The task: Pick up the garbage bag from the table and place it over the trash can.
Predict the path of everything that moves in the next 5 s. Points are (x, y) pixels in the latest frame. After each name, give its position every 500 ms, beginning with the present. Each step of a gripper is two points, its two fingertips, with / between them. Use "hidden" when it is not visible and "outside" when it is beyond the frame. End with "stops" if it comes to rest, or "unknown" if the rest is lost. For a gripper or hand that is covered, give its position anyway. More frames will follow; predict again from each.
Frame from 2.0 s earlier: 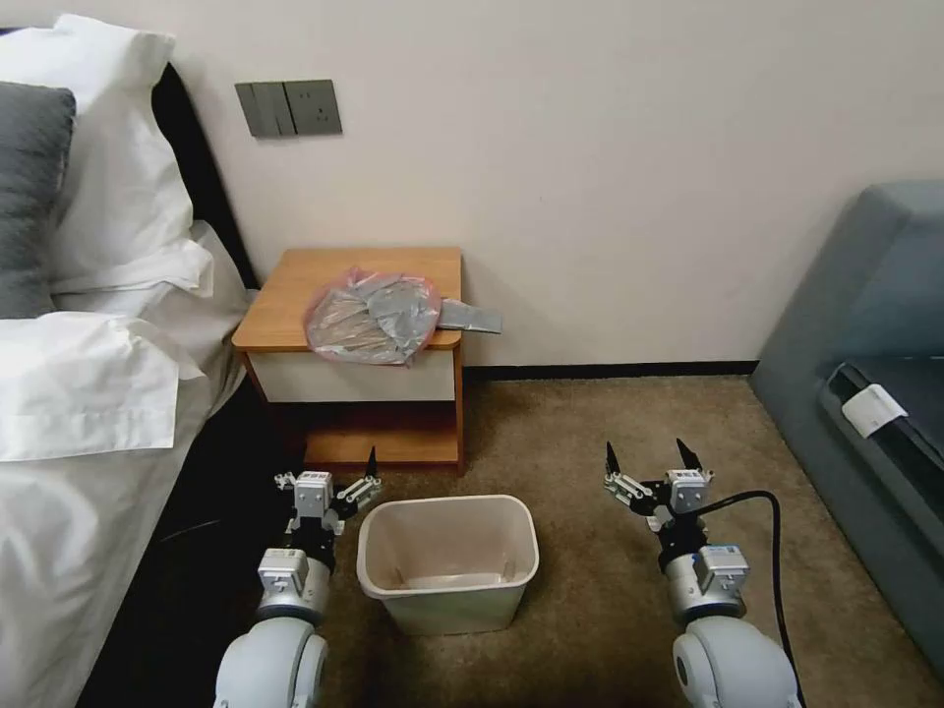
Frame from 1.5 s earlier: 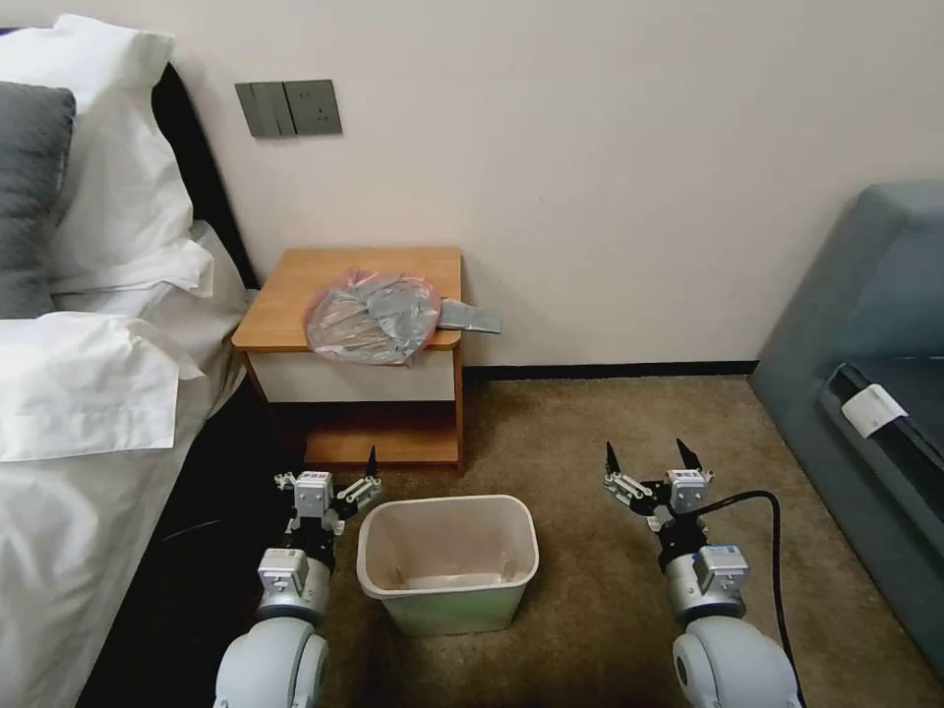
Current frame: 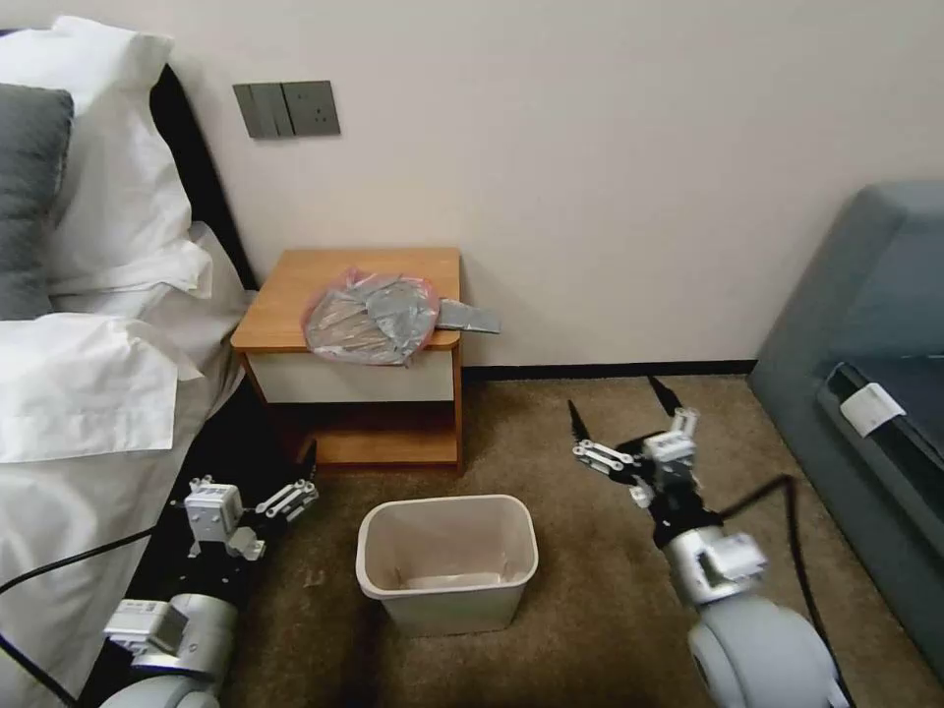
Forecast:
gray garbage bag with pink rim: (386, 316) (386, 316) (386, 316) (386, 316) (385, 317) (383, 320) (366, 361) (370, 456) (379, 554) (380, 578) (376, 568)
robot's left gripper: (238, 440)/(315, 442) (263, 453)/(336, 460) (241, 454)/(314, 456) (237, 456)/(311, 458) (238, 454)/(312, 456) (238, 454)/(312, 456) (218, 443)/(295, 442) (203, 425)/(284, 423) (209, 427)/(289, 425) (225, 433)/(301, 431) (246, 438)/(316, 437)
robot's right gripper: (647, 378)/(570, 404) (550, 320)/(507, 366) (509, 286)/(483, 334) (491, 291)/(473, 331) (479, 307)/(473, 322) (476, 315)/(476, 315) (464, 350)/(464, 350) (460, 471)/(460, 471) (475, 518)/(475, 518) (490, 514)/(482, 543) (543, 475)/(524, 539)

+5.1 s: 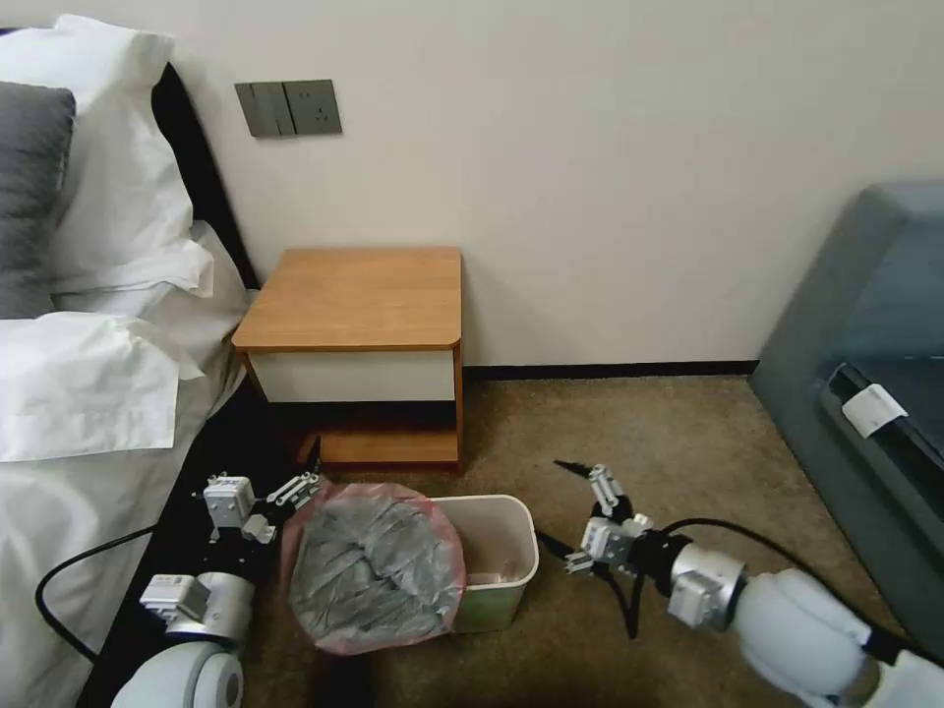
gray garbage bag with pink rim: (375, 566) (376, 560) (378, 553) (379, 548) (380, 546) stops
robot's left gripper: (248, 439)/(318, 438) (311, 471)/(376, 476) (323, 560)/(391, 550) (335, 541)/(397, 524) (301, 546)/(366, 530) (319, 556)/(381, 549) (317, 549)/(376, 540) (328, 550)/(367, 545) (327, 529)/(369, 527) (318, 525)/(378, 523) (314, 533)/(375, 532)
robot's right gripper: (557, 465)/(537, 533) (609, 403)/(571, 464) (609, 412)/(568, 471) (606, 410)/(565, 468) (617, 405)/(574, 462) (619, 401)/(574, 457) (622, 400)/(577, 455) (625, 405)/(579, 460) stops

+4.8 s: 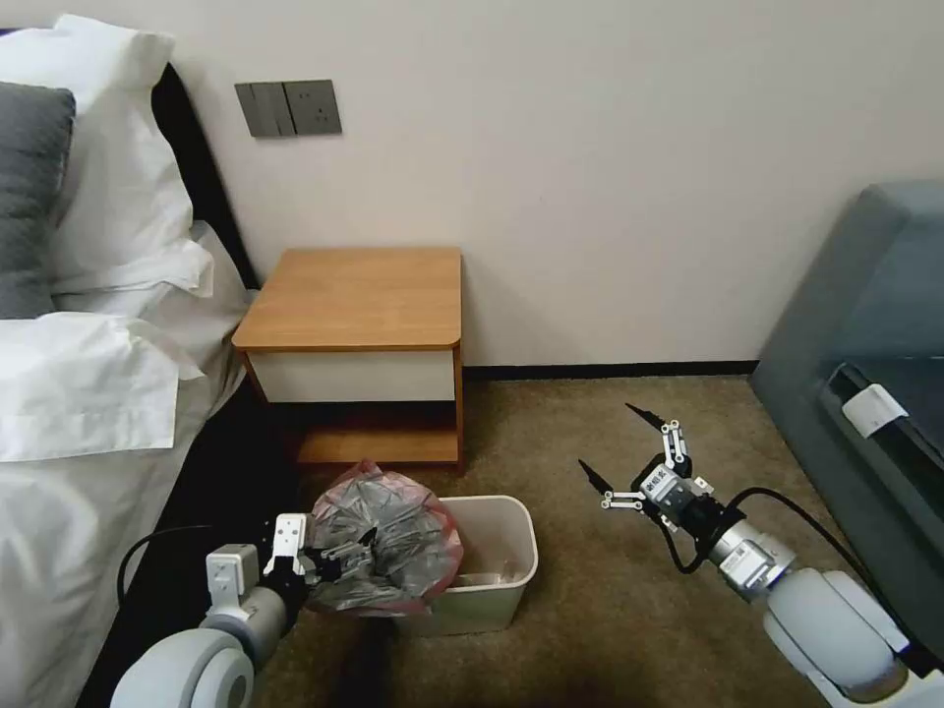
gray garbage bag with pink rim: (383, 541) (386, 543) (397, 538) (403, 549) (391, 538) (382, 509) (373, 479) (377, 483) (380, 485) (380, 485) (374, 495)
pale green trash can: (447, 563) (447, 563) (447, 563) (448, 583) (437, 571) (425, 532) (413, 494) (421, 501) (426, 505) (426, 506) (418, 505)
robot's left gripper: (313, 528)/(375, 527) (318, 540)/(376, 539) (343, 539)/(381, 538) (367, 545)/(373, 545) (354, 532)/(360, 532) (328, 458)/(335, 458) (333, 457)/(340, 457) stops
robot's right gripper: (630, 408)/(583, 462) (630, 408)/(583, 462) (633, 409)/(585, 463) (634, 410)/(586, 465) (628, 400)/(572, 450) (515, 434)/(453, 453) (457, 483)/(395, 486) (457, 471)/(398, 472) (447, 465)/(402, 468) (430, 465)/(417, 466) (421, 464)/(421, 464)

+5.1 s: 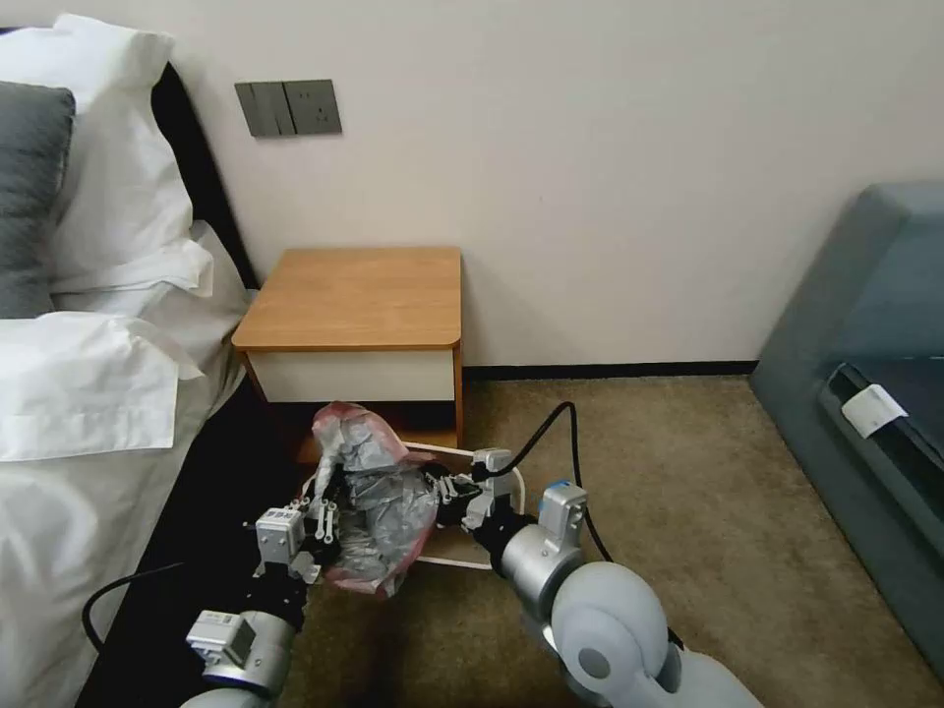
gray garbage bag with pink rim: (373, 497) (386, 479) (395, 475) (404, 471) (404, 463) (389, 457) (392, 437) (381, 438) (394, 447) stops
pale green trash can: (416, 504) (411, 504) (406, 492) (400, 479) (395, 463) (383, 456) (386, 437) (378, 440) (390, 447) stops
robot's left gripper: (333, 463)/(339, 464) (330, 470)/(336, 470) (323, 465)/(330, 465) (312, 451)/(319, 451) (301, 443)/(307, 442) (286, 436)/(292, 434) (286, 431)/(292, 429) (277, 436)/(283, 434) (291, 442)/(298, 440) stops
robot's right gripper: (421, 464)/(421, 464) (454, 438)/(454, 438) (506, 431)/(506, 431) (531, 442)/(531, 442) (519, 466)/(519, 466) (503, 483)/(502, 483) (530, 480)/(517, 485) (548, 431)/(508, 480) (529, 429)/(506, 497) (504, 452)/(494, 489) (496, 476)/(496, 477)

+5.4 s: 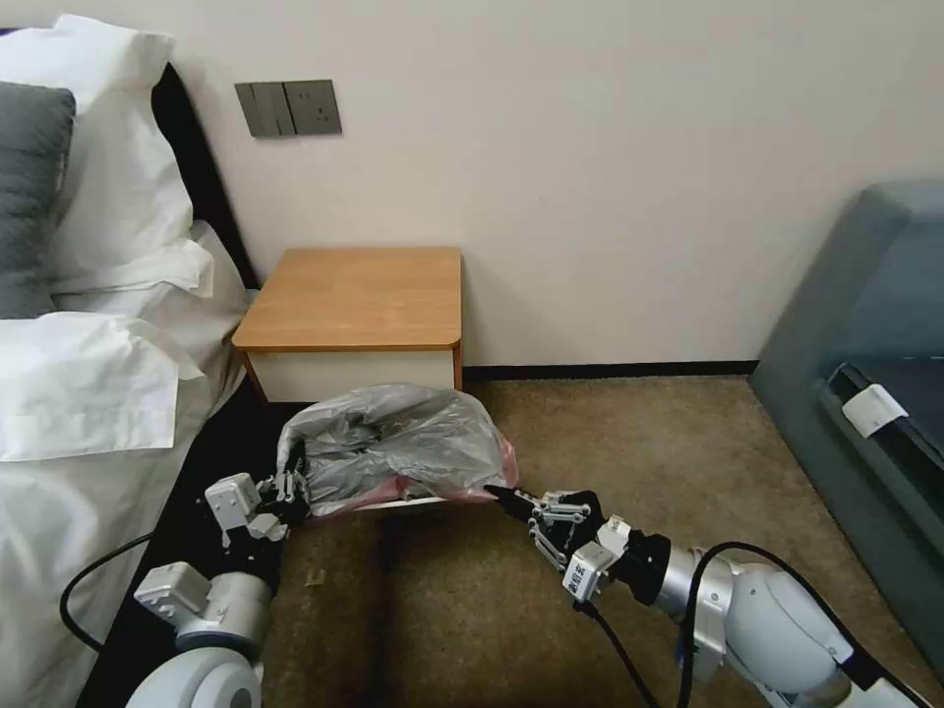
gray garbage bag with pink rim: (395, 448) (395, 454) (416, 463) (418, 475) (406, 464) (393, 463) (388, 481) (388, 494) (393, 494) (402, 496) (417, 501)
pale green trash can: (391, 447) (392, 450) (411, 454) (418, 468) (404, 456) (390, 455) (386, 473) (387, 487) (392, 488) (402, 490) (417, 496)
robot's left gripper: (294, 444)/(300, 442) (288, 436)/(293, 433) (317, 440)/(322, 437) (324, 436)/(328, 433) (312, 433)/(317, 430) (298, 438)/(303, 435) (293, 446)/(299, 444) (307, 442)/(314, 442) (309, 442)/(316, 442) (323, 445)/(330, 445) (339, 443)/(346, 443)
robot's right gripper: (490, 489)/(490, 489) (503, 504)/(503, 504) (506, 504)/(506, 505) (509, 525)/(509, 526) (508, 534)/(508, 537) (509, 520)/(503, 569) (533, 408)/(480, 483) (454, 435)/(435, 463) (410, 471)/(410, 471) (377, 478)/(377, 478) (376, 472)/(376, 472)

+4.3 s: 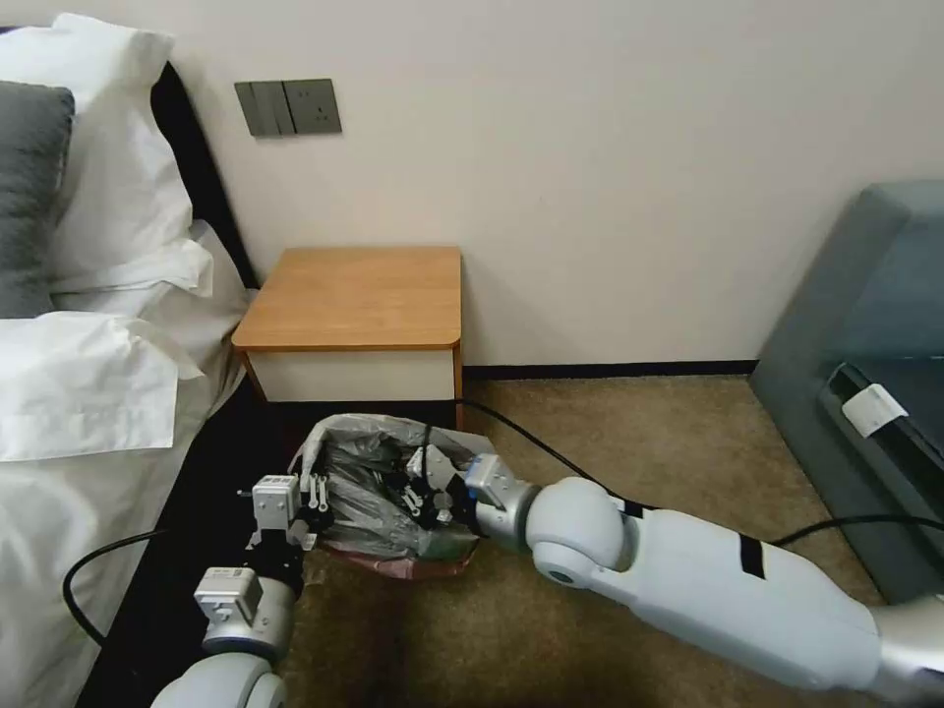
gray garbage bag with pink rim: (395, 494) (411, 499) (415, 500) (412, 498) (412, 502) (431, 532) (450, 562) (462, 579) stops
pale green trash can: (395, 488) (411, 493) (415, 494) (411, 492) (411, 496) (429, 525) (448, 555) (459, 572) stops
robot's left gripper: (314, 441)/(321, 441) (332, 446)/(339, 446) (344, 440)/(352, 441) (335, 442)/(343, 442) (315, 451)/(322, 450) (356, 492)/(361, 491) (383, 522)/(388, 521) (367, 527)/(395, 520) (333, 527)/(385, 517) (275, 454)/(340, 453) (278, 458)/(343, 458)
robot's right gripper: (389, 480)/(389, 480) (374, 477)/(374, 477) (382, 473)/(382, 473) (385, 475)/(385, 475) (456, 455)/(456, 455) (535, 391)/(508, 406) (549, 398)/(488, 427) (542, 404)/(480, 435) (539, 402)/(477, 433) (601, 451)/(534, 463) (612, 451)/(545, 459)

